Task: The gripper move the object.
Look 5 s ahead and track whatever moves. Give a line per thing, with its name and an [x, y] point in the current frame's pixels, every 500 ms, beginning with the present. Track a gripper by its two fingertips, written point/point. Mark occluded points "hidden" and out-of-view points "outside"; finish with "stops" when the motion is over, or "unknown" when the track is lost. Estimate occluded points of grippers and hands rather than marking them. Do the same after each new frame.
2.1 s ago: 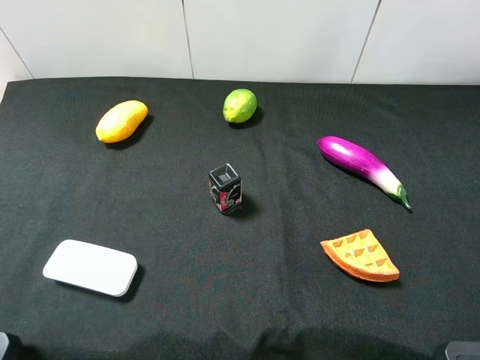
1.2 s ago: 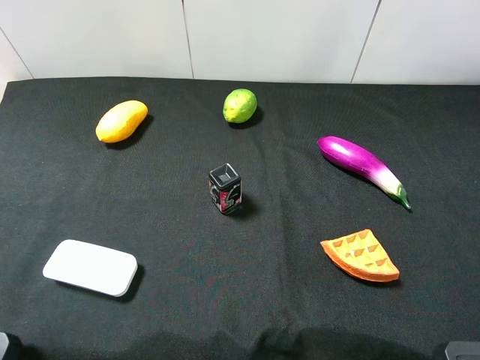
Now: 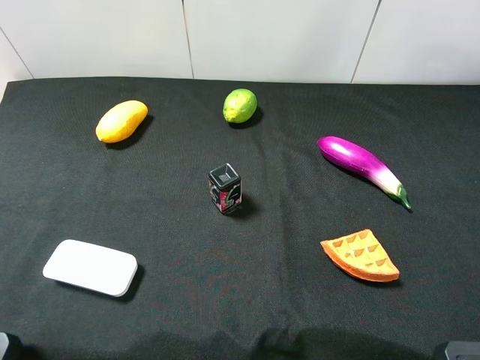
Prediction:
black robot gripper: outside outside [455, 214]/[478, 204] [442, 239]/[469, 218] [400, 250]/[427, 225] [382, 256]/[411, 229] [361, 263]/[392, 233] [347, 268]/[378, 236] [345, 265]/[376, 235] [345, 267]/[375, 236] [346, 275]/[374, 242]

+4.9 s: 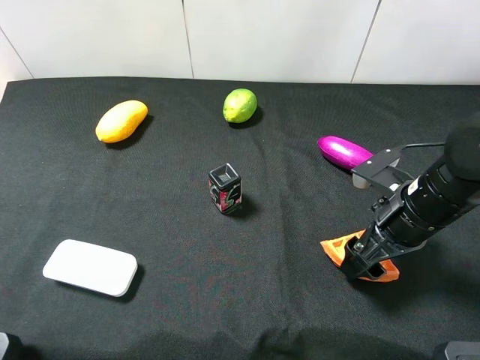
orange waffle wedge: [361, 256] [362, 256] [363, 252] [365, 247] [367, 232] [367, 195] [357, 145] [333, 105] [312, 81] [294, 79] [285, 85]
black robot gripper: [346, 275]/[374, 242] [348, 275]/[371, 243] [350, 271]/[374, 239] [351, 266]/[376, 235] [353, 250]/[381, 221] [352, 209]/[386, 185] [341, 158]/[379, 140] [318, 116]/[356, 104] [297, 91]/[337, 82] [279, 88]/[315, 84] [270, 92]/[302, 91]

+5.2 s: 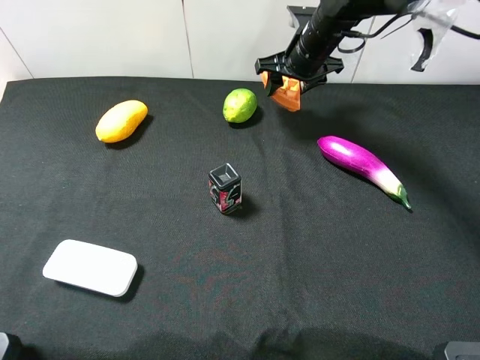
orange waffle wedge: [283, 89] [287, 97] [288, 101] [288, 103] stops
black robot gripper: [269, 95]/[300, 94] [272, 103]/[302, 100] [274, 107]/[304, 103] [272, 109]/[307, 104] [270, 108]/[311, 102] [277, 91]/[323, 85] [293, 83]/[344, 76] [304, 80]/[361, 74] [325, 86]/[385, 81] [371, 112]/[436, 108] [410, 117]/[478, 120]

